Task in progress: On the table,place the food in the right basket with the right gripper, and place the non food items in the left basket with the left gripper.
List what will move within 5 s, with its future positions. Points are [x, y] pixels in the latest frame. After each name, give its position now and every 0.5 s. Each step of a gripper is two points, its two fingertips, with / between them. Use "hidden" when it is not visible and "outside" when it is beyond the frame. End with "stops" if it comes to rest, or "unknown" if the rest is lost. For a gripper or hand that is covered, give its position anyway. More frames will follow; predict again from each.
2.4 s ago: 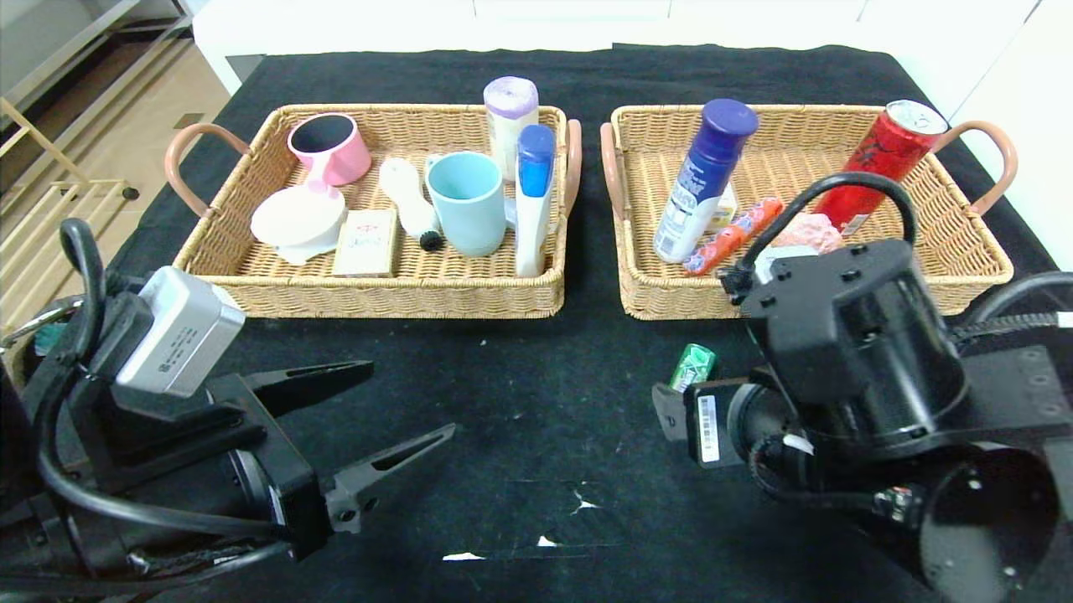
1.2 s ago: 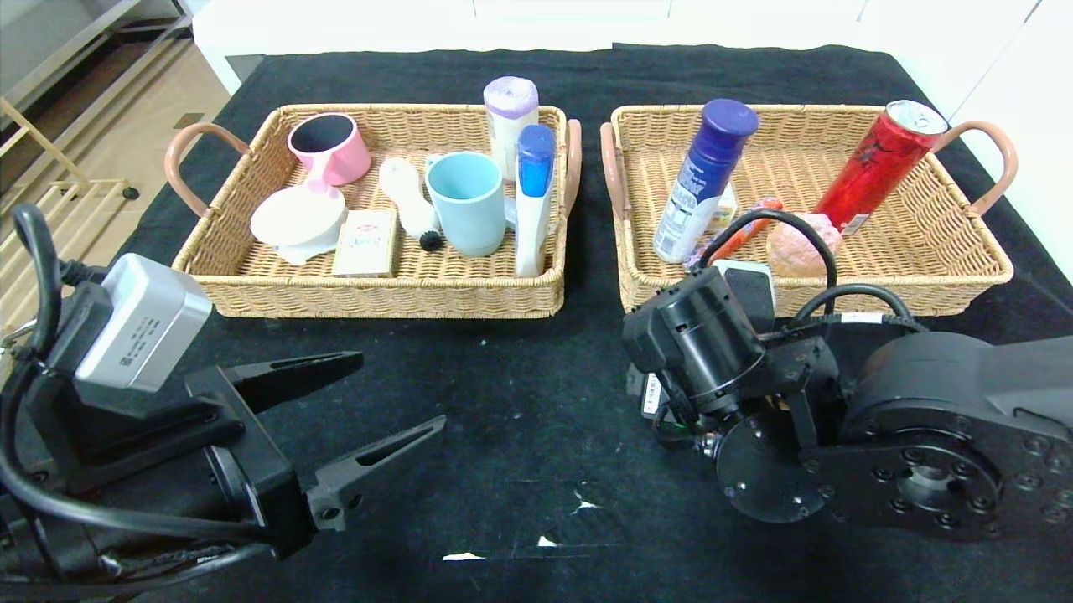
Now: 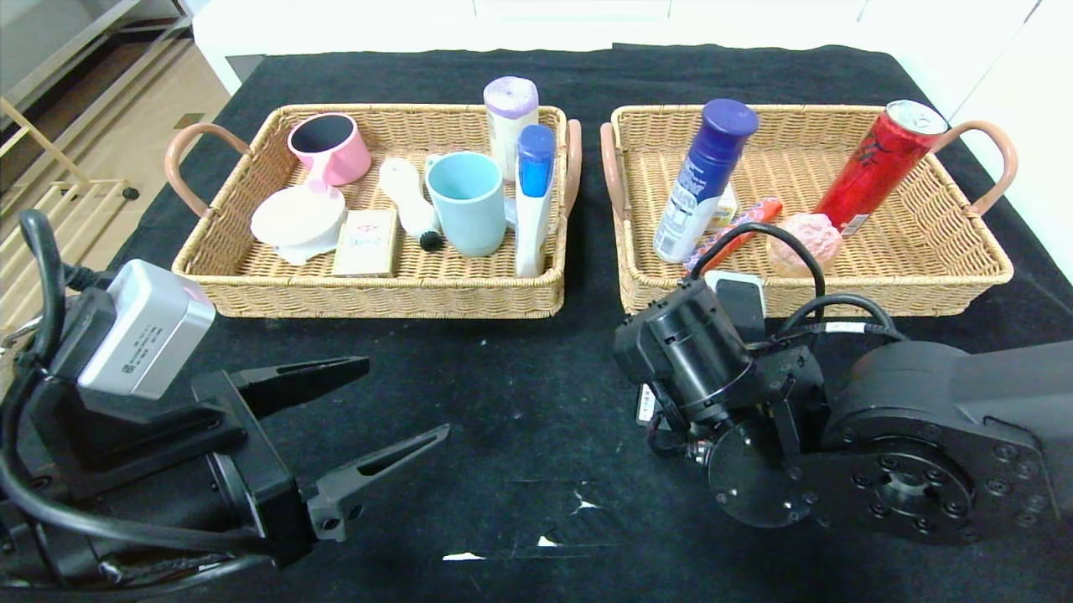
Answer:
green gum pack: hidden hidden hidden [719, 315] [767, 246] [799, 195] [799, 183] [795, 178] [777, 203] [759, 229] [756, 235]
robot's left gripper: [374, 370]/[451, 440] [374, 370]/[451, 440] [373, 366]/[451, 435] [373, 364]/[451, 431] [373, 362]/[451, 428] [371, 361]/[449, 427] [372, 363]/[450, 428] [372, 363]/[450, 428] [372, 363]/[450, 428] [374, 365]/[451, 431] [341, 369]/[425, 429]
robot's right gripper: [664, 387]/[694, 392] [665, 389]/[694, 394] [668, 382]/[700, 384] [718, 326]/[752, 325] [771, 281]/[804, 279] [785, 206]/[817, 206] [776, 183]/[806, 185] [776, 191]/[805, 193] [764, 190]/[818, 193] [753, 197]/[832, 201] [769, 255]/[865, 249]

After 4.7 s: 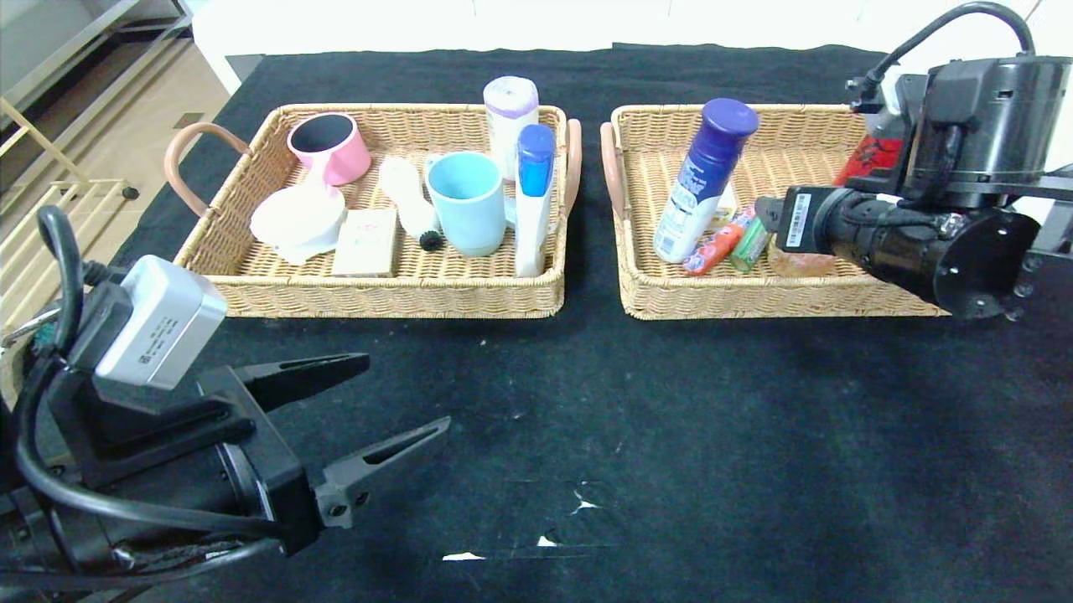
robot's left gripper: [374, 366]/[451, 432] [300, 372]/[389, 432] [78, 439]/[183, 517] outside outside outside outside outside outside outside outside
robot's right gripper: [757, 209]/[841, 212] [794, 270]/[897, 259] [966, 367]/outside outside outside outside outside outside outside outside outside

